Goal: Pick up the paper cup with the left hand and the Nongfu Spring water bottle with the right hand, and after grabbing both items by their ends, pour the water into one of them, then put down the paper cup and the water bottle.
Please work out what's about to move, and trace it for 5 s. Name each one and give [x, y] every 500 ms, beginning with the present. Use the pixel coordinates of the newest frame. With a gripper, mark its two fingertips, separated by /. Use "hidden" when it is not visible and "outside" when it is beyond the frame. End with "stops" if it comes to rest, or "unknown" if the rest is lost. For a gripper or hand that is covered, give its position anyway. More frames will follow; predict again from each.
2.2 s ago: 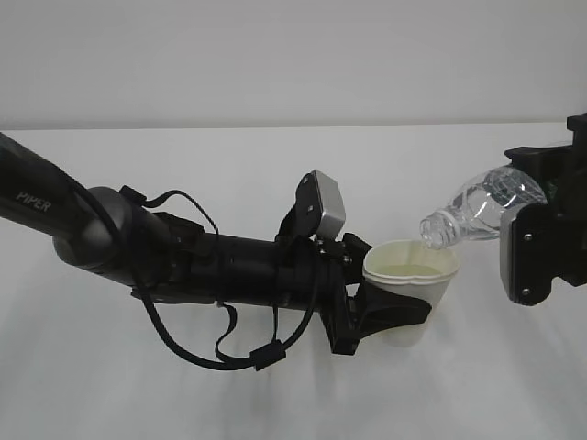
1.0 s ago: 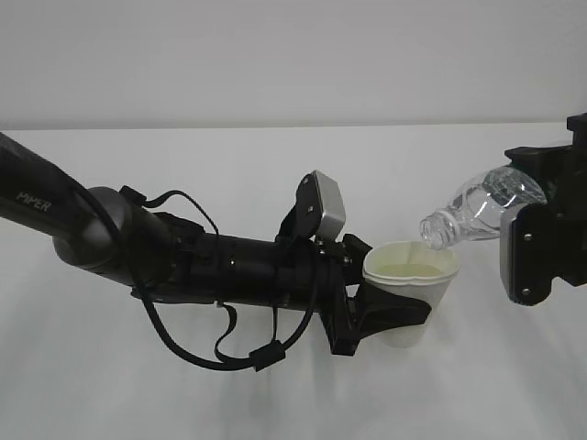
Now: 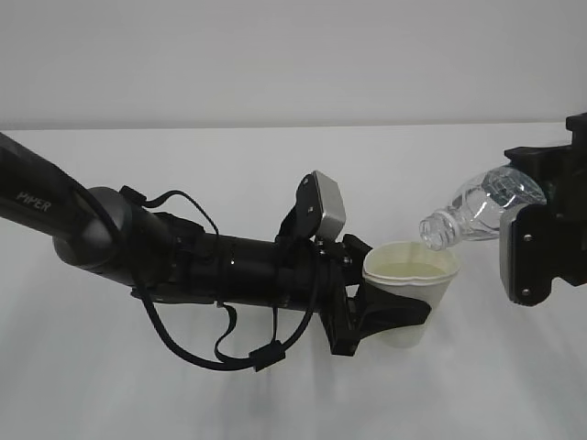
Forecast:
white paper cup: [408, 292] [408, 292] [408, 292] [408, 292] [408, 292] [408, 291] [407, 281] [405, 273] [402, 266] stops
clear water bottle with green label: [512, 197] [512, 197] [511, 196] [511, 196] [512, 193] [515, 181] [522, 162] [539, 127] [557, 92] [560, 95] [557, 116]
robot's left gripper: [412, 277]/[426, 307] [412, 277]/[426, 307] [412, 277]/[426, 307] [412, 277]/[426, 307] [412, 276]/[427, 306] [412, 276]/[427, 306] [409, 261]/[426, 288] [407, 252]/[425, 277] [405, 248]/[424, 272] stops
robot's right gripper: [515, 194]/[514, 156] [514, 194]/[514, 156] [514, 193]/[514, 155] [514, 192]/[514, 154] [513, 192]/[515, 154] [517, 183]/[526, 144] [517, 170]/[535, 131] [526, 142]/[558, 105] [525, 127]/[567, 99] [530, 106]/[575, 91] [520, 120]/[561, 115]

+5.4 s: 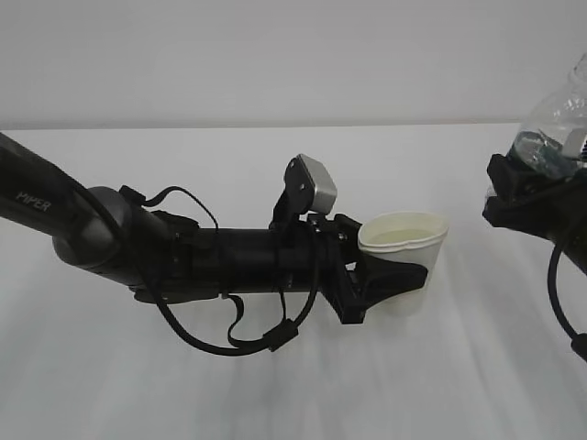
clear water bottle with green label: [553, 135] [532, 150] [510, 164] [498, 175] [494, 180] [493, 187] [491, 198] [489, 208] [483, 211] stops
robot's right gripper: [496, 168]/[533, 166] [486, 187]/[521, 187] [467, 186]/[500, 186] [458, 198]/[489, 198] [458, 198]/[489, 197] [455, 211]/[487, 210] [454, 226]/[485, 225] [449, 226]/[489, 225] [443, 218]/[488, 216] [447, 210]/[493, 207] [455, 214]/[503, 210]

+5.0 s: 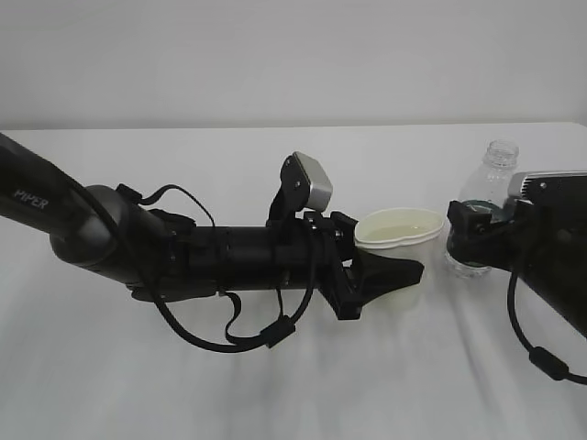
white paper cup: [397, 258] [396, 256] [390, 246] [379, 233] [348, 212] [304, 191] [263, 183] [223, 189] [183, 194] [150, 199] [149, 201]
robot's left gripper: [400, 243]/[419, 266] [399, 241]/[418, 263] [395, 234]/[415, 255] [382, 222]/[404, 242] [347, 202]/[368, 218] [302, 178]/[322, 191] [256, 176]/[276, 187] [201, 174]/[222, 183] [165, 185]/[190, 191] [142, 195]/[167, 199] [143, 196]/[168, 201]
robot's right gripper: [455, 213]/[502, 210] [467, 216]/[517, 212] [496, 223]/[550, 219] [501, 214]/[556, 210] [490, 228]/[543, 222] [491, 231]/[544, 225] [490, 232]/[543, 226] [490, 232]/[542, 226] [486, 234]/[538, 227] [482, 235]/[534, 228] [481, 235]/[533, 228]

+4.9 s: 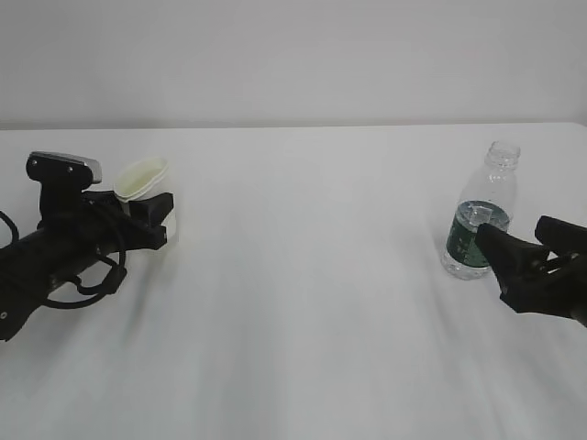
white paper cup: [149, 198] [152, 210] [153, 215] stops
robot's left gripper: [141, 194]/[167, 199] [145, 205]/[170, 210] [142, 209]/[175, 215] [141, 207]/[179, 214] [138, 220]/[176, 227] [126, 234]/[166, 242] [117, 198]/[159, 206] [100, 176]/[144, 184] [76, 125]/[123, 133] [44, 103]/[95, 110] outside/[49, 93]
robot's right gripper: [482, 235]/[533, 228] [480, 236]/[532, 229] [478, 236]/[529, 229] [477, 237]/[527, 230] [477, 237]/[527, 230] [475, 237]/[525, 230] [470, 237]/[519, 229] [476, 200]/[528, 192] [488, 154]/[543, 145] [520, 138]/[580, 129] [562, 134]/outside

